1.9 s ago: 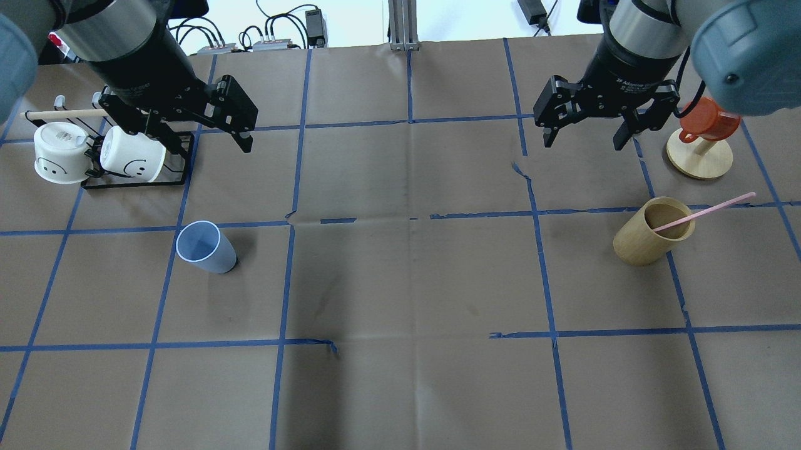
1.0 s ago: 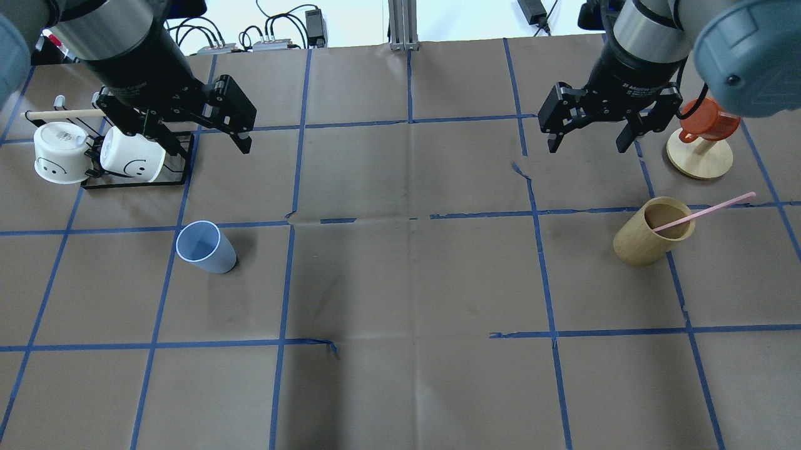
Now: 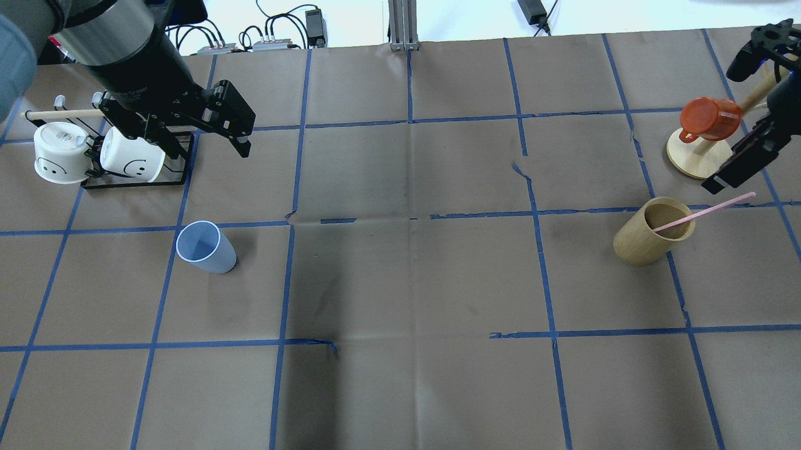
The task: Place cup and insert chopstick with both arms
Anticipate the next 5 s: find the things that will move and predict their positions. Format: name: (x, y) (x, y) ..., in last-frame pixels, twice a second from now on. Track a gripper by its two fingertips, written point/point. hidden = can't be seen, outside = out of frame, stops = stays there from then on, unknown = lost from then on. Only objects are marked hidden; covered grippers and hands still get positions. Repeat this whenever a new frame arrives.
light blue cup: (206, 248) (206, 248) (206, 248) (206, 248) (206, 248) (207, 248) (209, 250) (214, 251) (235, 239) (310, 220) (383, 206)
pink chopstick: (696, 215) (696, 215) (696, 215) (696, 215) (696, 215) (695, 216) (695, 218) (695, 213) (698, 203) (697, 189) (697, 173)
robot's left gripper: (181, 154)/(245, 152) (160, 162)/(222, 161) (171, 193)/(226, 193) (190, 219)/(240, 221) (197, 233)/(245, 234) (203, 245)/(249, 245) (221, 254)/(244, 254) (228, 247)/(231, 247) (245, 232)/(248, 231) (322, 203)/(325, 202) (400, 196)/(403, 195)
robot's right gripper: (705, 187)/(735, 155) (730, 209)/(739, 166) (723, 219)/(725, 173) (718, 227)/(720, 179) (717, 230)/(719, 187) (717, 226)/(718, 199) (718, 220)/(719, 206) (722, 211)/(722, 207) (737, 201)/(737, 196) (748, 188)/(749, 183) (751, 164)/(752, 159)

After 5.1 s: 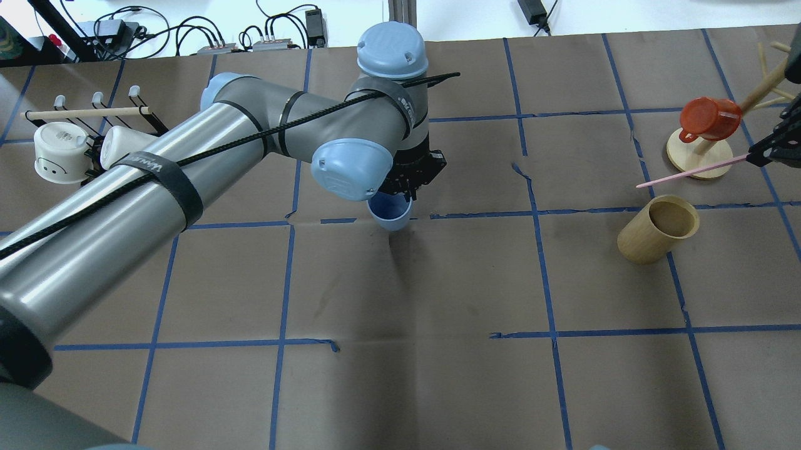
light blue cup: (390, 207) (404, 204) stops
pink chopstick: (697, 170) (680, 153) (639, 144) (609, 139) (568, 140) (509, 147) (447, 154) (429, 178) (419, 196) (415, 205) (414, 207)
robot's left gripper: (406, 196)/(408, 195) (420, 195)/(423, 194) (413, 191)/(429, 186) (374, 154)/(425, 143) (309, 128)/(367, 125) (241, 129)/(302, 125) (214, 159)/(275, 161) (207, 164)/(268, 166) (203, 163)/(265, 164) stops
robot's right gripper: (752, 161)/(754, 156) (736, 138)/(738, 133) (686, 134)/(689, 129) (652, 127)/(655, 124) (608, 128)/(611, 125) (532, 133)/(536, 130) (470, 141)/(474, 138) (442, 168)/(446, 165) (440, 180)/(445, 177) (429, 178)/(451, 167) (435, 153)/(482, 130)

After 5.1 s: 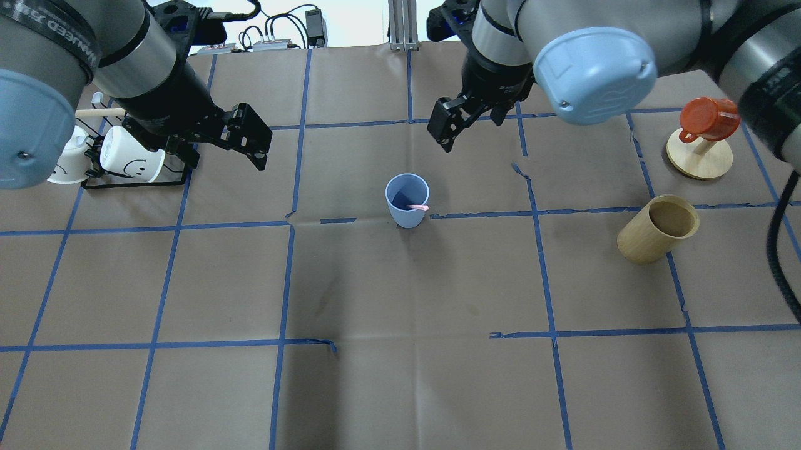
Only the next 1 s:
robot's right gripper: (444, 148)/(491, 124) (523, 131)/(584, 121) (543, 150)/(608, 148)

